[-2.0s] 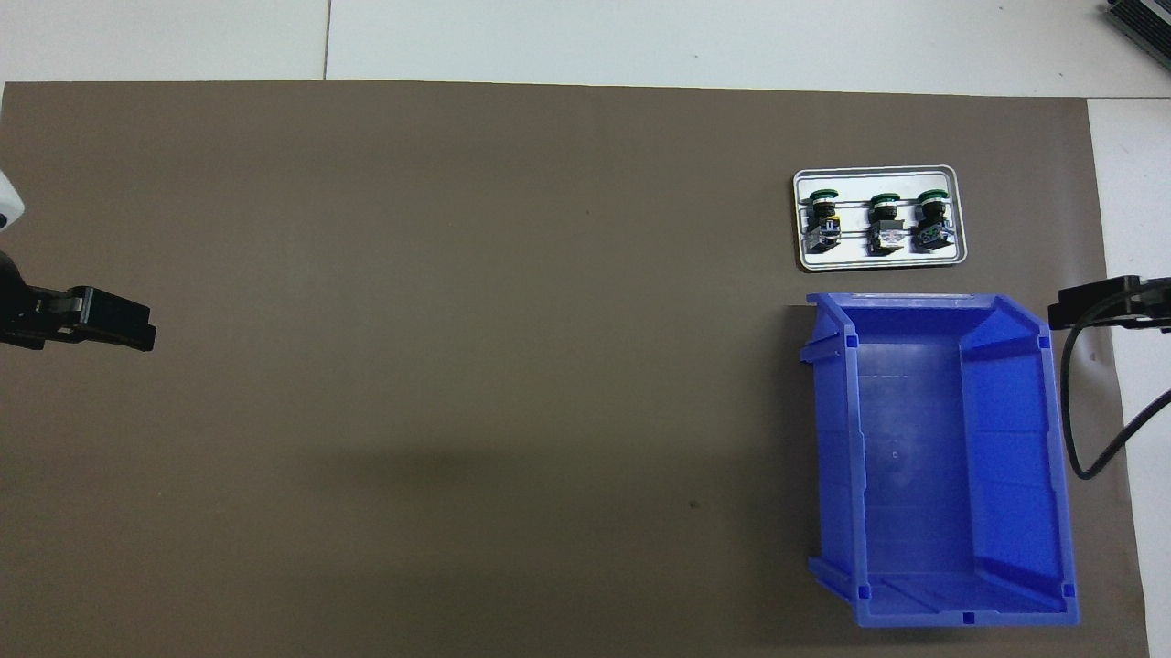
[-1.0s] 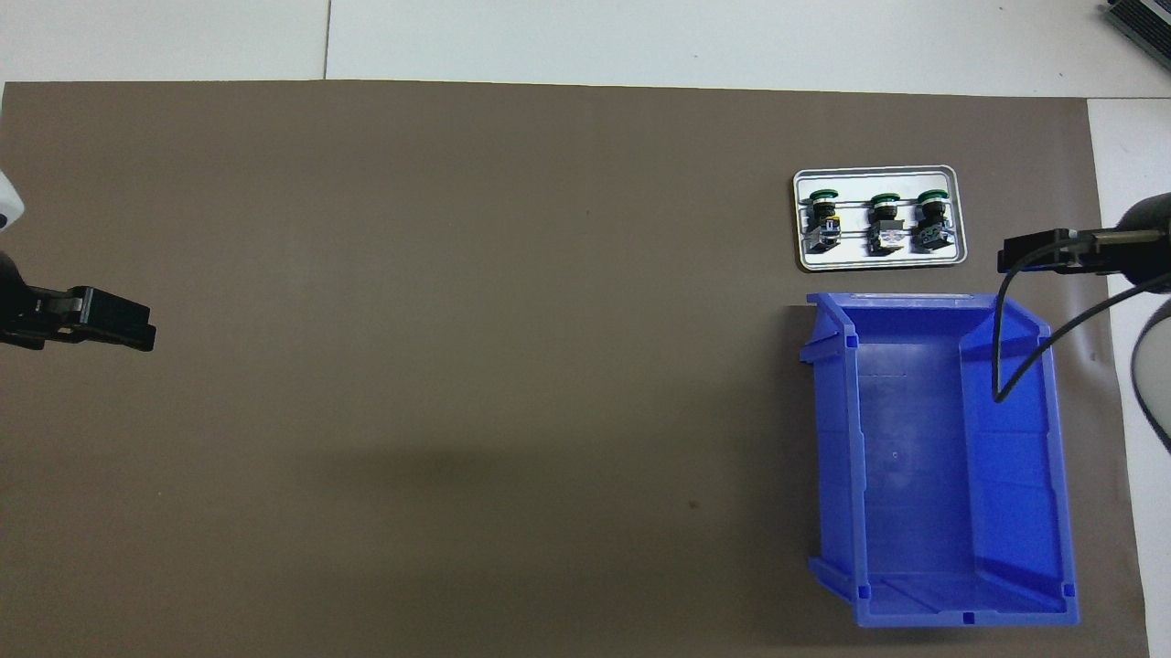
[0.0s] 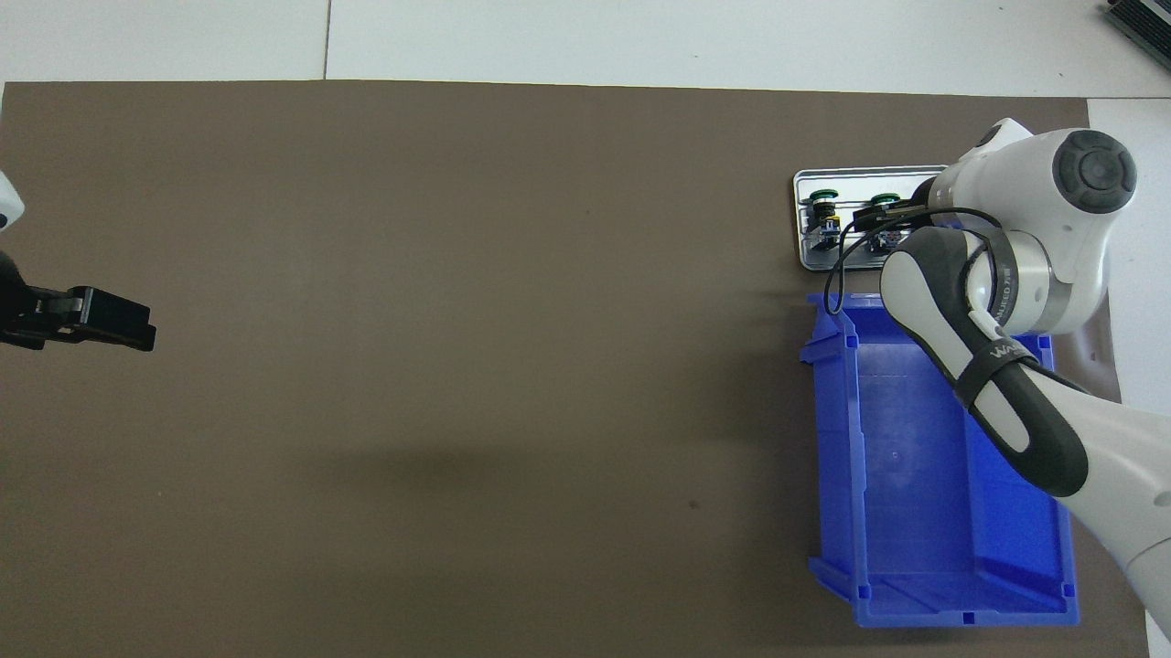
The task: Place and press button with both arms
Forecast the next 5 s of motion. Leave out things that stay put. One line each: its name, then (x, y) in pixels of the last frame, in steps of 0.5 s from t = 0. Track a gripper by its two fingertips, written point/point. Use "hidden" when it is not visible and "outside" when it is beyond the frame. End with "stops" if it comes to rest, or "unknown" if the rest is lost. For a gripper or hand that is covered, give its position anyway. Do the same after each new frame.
green push button: (886, 223) (886, 223) (883, 223) (897, 192) (842, 185) hidden hidden (485, 380) stops
robot's left gripper: (142, 337)/(37, 337) (142, 337)/(37, 337) (142, 337)/(37, 337) (142, 337)/(37, 337) (142, 337)/(37, 337) (142, 337)/(37, 337) (142, 337)/(37, 337) (142, 337)/(37, 337) (142, 337)/(37, 337) (169, 339)/(64, 335) (301, 359)/(220, 312)
robot's right gripper: (922, 218)/(864, 225) (912, 220)/(860, 227) (897, 221)/(869, 225) (919, 185)/(889, 182) (862, 192)/(842, 165) (661, 274)/(658, 240) (531, 368)/(535, 337) (494, 387)/(498, 358) (492, 400)/(495, 371) (501, 400)/(495, 337) (659, 317)/(635, 244)

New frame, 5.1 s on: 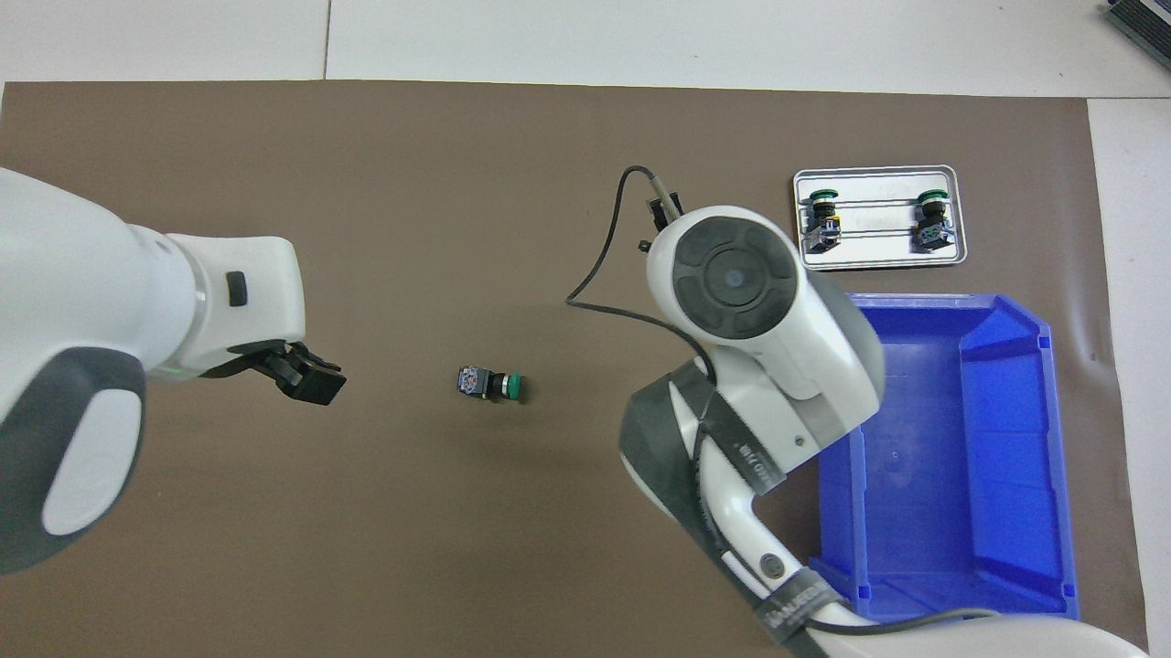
robot's left gripper: (328, 371)/(254, 317) (465, 443)/(434, 373) (485, 425)/(475, 364) (496, 420)/(488, 362) (510, 418)/(502, 364) (513, 420)/(507, 373) (509, 417)/(500, 364) (499, 399)/(489, 354) (508, 396)/(497, 350) (522, 414)/(511, 368) (517, 409)/(508, 364)
robot's right gripper: (693, 304)/(666, 232) (940, 260)/(880, 201) (1095, 276)/(999, 253) (1106, 284)/(1004, 271) (1149, 305)/(1038, 290) (1129, 305)/(1020, 291) stops

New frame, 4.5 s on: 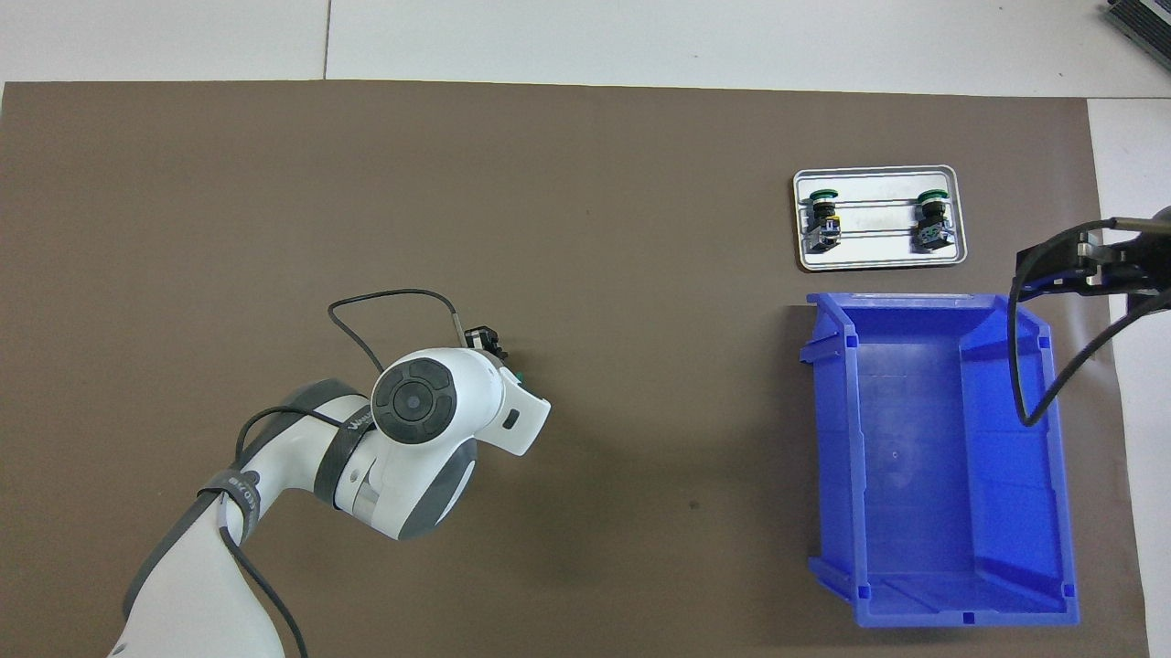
green push button: (496, 384) hidden hidden hidden (515, 365) (526, 369) (526, 380) (513, 404) (514, 421) (510, 436) (511, 451)
robot's left gripper: (522, 414)/(511, 369) (516, 408)/(507, 364) (513, 396)/(508, 371) (520, 386)/(513, 364) (539, 372)/(531, 351) (556, 366)/(548, 345) (537, 390)/(530, 367) (527, 413)/(520, 390) (524, 429)/(518, 404) (522, 445)/(517, 419) (522, 463)/(517, 432)

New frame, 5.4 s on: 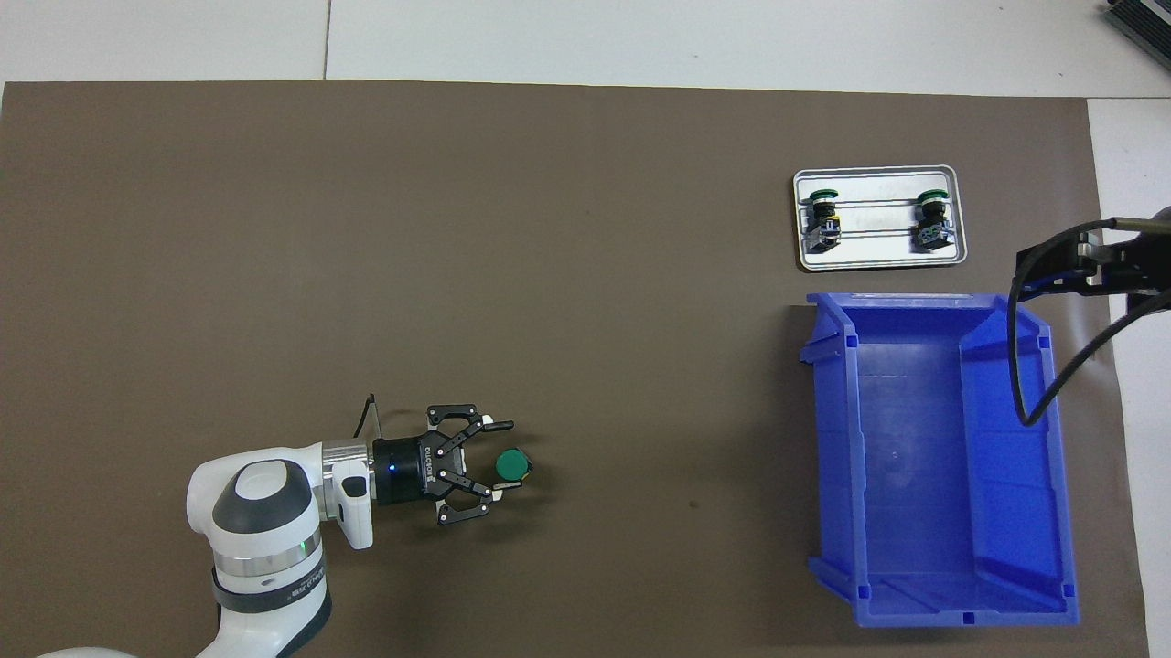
robot's left gripper: (519, 476)/(511, 424) (518, 484)/(509, 418) (518, 416)/(504, 352) (578, 355)/(534, 310) (621, 383)/(557, 354) (602, 249)/(549, 248) (505, 129)/(484, 168) (504, 250)/(441, 265) (507, 384)/(428, 395) (511, 478)/(479, 481) (522, 462)/(509, 464)

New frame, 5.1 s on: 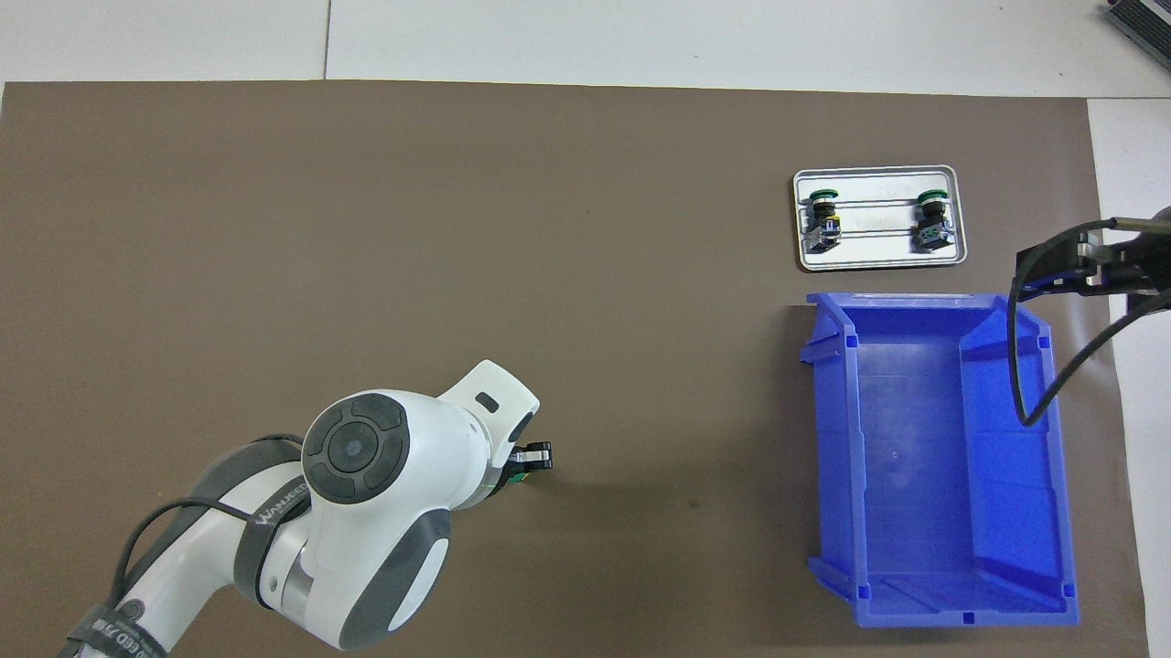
robot's left gripper: (522, 461)/(509, 462) (520, 462)/(507, 464) (526, 476)/(513, 477) (529, 475)/(516, 476) (535, 468)/(513, 470) (400, 359)/(362, 367) (178, 280)/(81, 295) (142, 244)/(36, 260) (172, 243)/(66, 252) (184, 284)/(83, 291) (130, 282)/(24, 289)

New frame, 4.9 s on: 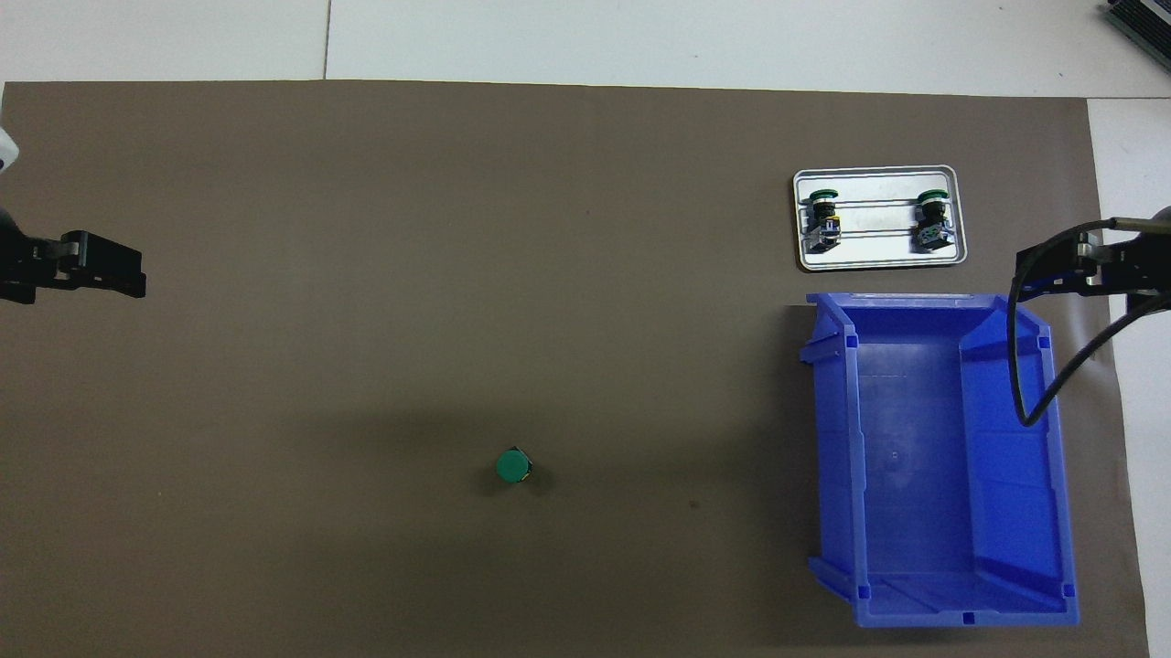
robot's left gripper: (132, 283)/(26, 290) (127, 281)/(20, 287) (132, 286)/(26, 291) (162, 309)/(58, 309) (180, 323)/(78, 320) (133, 320)/(29, 324) stops
robot's right gripper: (1129, 305)/(1020, 291) (1129, 305)/(1020, 291) (1128, 306)/(1020, 292) (976, 313)/(881, 307) (660, 429)/(581, 417) (559, 471)/(488, 451) (550, 464)/(483, 448) (550, 470)/(487, 454) (540, 475)/(492, 464) (546, 443)/(514, 434) (697, 346)/(661, 333)

